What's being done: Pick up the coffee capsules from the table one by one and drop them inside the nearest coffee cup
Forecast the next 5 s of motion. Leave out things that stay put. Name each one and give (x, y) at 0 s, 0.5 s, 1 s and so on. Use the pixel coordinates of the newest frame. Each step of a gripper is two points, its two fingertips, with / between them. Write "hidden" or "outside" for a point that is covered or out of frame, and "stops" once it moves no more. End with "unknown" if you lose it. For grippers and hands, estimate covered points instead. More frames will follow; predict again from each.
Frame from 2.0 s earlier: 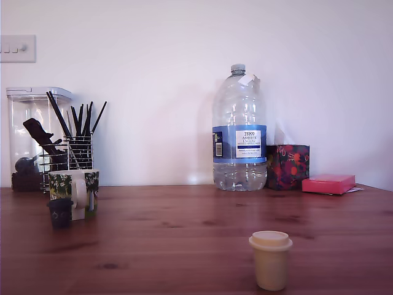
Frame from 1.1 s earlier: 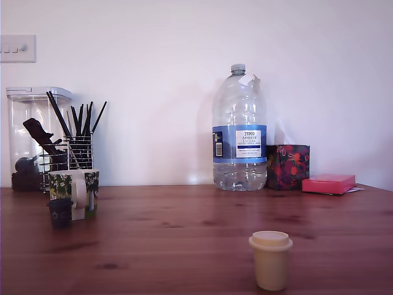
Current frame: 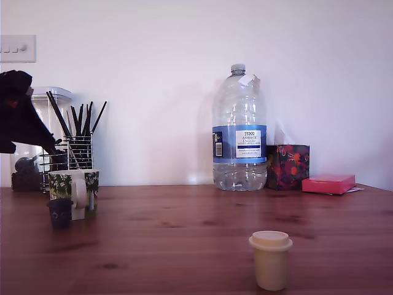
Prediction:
black coffee capsule: (60, 213) (60, 213) (60, 213) (60, 213) (60, 213) (60, 213) (60, 213) (63, 187) (66, 161) (68, 140) (67, 136)
black robot gripper: (54, 142)/(14, 149) (40, 155)/(5, 160) (41, 172)/(7, 177) (66, 188)/(31, 194) (73, 199)/(41, 203) (75, 209)/(47, 211) (77, 219)/(54, 218) (80, 194)/(58, 192) (82, 168)/(61, 167) (83, 146)/(63, 146) (81, 146)/(62, 146)

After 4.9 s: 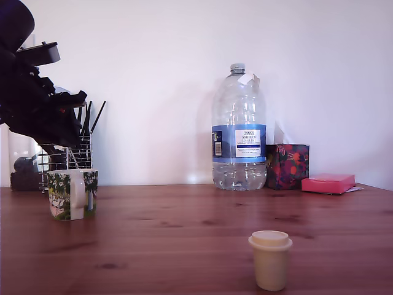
black robot gripper: (80, 143)/(62, 143) (84, 157)/(60, 158) (89, 161)/(61, 162) (102, 123)/(77, 120) (119, 95)/(97, 90) (143, 120)/(117, 113) (161, 155)/(129, 146) (166, 170)/(135, 159) (184, 189)/(152, 175) (252, 210)/(218, 192) (287, 229)/(250, 208)

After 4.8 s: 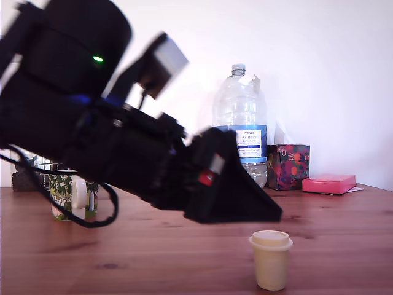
cream coffee capsule: (271, 260) (271, 260) (271, 256) (267, 216) (213, 147) (106, 122) (59, 122) (55, 130) (62, 145) (66, 152) hidden
black robot gripper: (281, 215)/(244, 197) (300, 260)/(263, 234) (302, 268)/(276, 248) (292, 222)/(273, 212) (233, 149)/(216, 148) (122, 124)/(105, 124) (76, 124)/(57, 124) (72, 133)/(52, 133) (79, 148)/(57, 149) (85, 156)/(61, 159) (82, 116)/(58, 116)

